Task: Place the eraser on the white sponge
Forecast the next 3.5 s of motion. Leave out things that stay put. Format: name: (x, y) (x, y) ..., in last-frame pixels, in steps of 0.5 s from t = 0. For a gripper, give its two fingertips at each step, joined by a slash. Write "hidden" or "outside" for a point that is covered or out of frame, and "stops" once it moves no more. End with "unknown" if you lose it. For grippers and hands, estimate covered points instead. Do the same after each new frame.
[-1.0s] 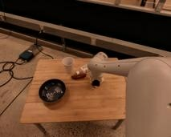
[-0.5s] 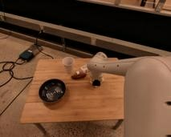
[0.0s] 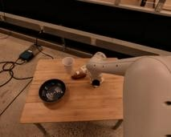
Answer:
black eraser: (96, 83) (96, 83) (96, 83) (96, 83) (96, 83) (95, 83) (94, 84) (94, 86)
robot gripper: (92, 82)/(100, 83) (92, 82)/(100, 83) (92, 82)/(100, 83) (92, 82)/(100, 83) (92, 82)/(100, 83) (91, 82)/(101, 83) (89, 81)/(102, 82) (86, 79)/(105, 81)

